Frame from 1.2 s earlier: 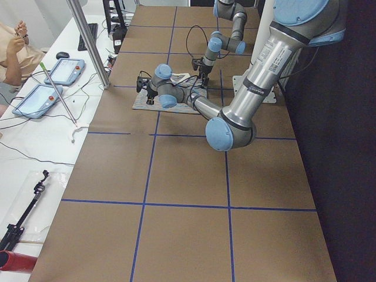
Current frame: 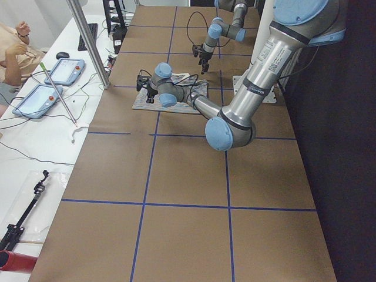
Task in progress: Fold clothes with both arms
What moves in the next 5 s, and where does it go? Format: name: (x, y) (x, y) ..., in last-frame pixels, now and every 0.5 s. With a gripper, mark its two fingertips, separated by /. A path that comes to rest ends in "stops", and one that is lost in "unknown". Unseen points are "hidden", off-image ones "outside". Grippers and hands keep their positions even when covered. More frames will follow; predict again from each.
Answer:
robot's left gripper: (148, 102)/(148, 96) (148, 101)/(149, 94) (148, 100)/(149, 93) (149, 98)/(149, 92) (150, 97)/(150, 90) (151, 97)/(151, 90) (151, 98)/(151, 91) (151, 98)/(151, 91) (151, 98)/(151, 91) (154, 96)/(154, 89) (189, 101)/(187, 94)
robot's right gripper: (202, 75)/(200, 66) (198, 85)/(196, 76) (195, 86)/(193, 76) (192, 79)/(190, 70) (195, 80)/(196, 72) (198, 82)/(202, 77) (202, 84)/(207, 80) (203, 84)/(207, 81) (203, 83)/(203, 83) (203, 78)/(203, 78) (206, 77)/(206, 77)

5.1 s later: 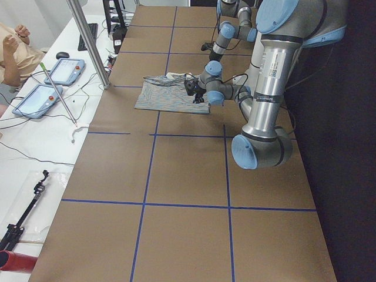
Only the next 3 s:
striped shirt: (175, 93) (175, 93) (175, 93) (175, 93) (175, 92) (178, 90) (182, 88)
robot's left gripper: (194, 103)/(192, 96) (204, 110)/(201, 104) (207, 114)/(204, 107) (209, 115)/(206, 109) (210, 105)/(209, 105) (219, 84)/(219, 84) (195, 82)/(194, 82)
robot's right gripper: (206, 77)/(206, 77) (206, 77)/(206, 77) (206, 77)/(206, 77) (206, 77)/(206, 76) (207, 75)/(207, 75) (219, 61)/(219, 61) (196, 59)/(196, 59)

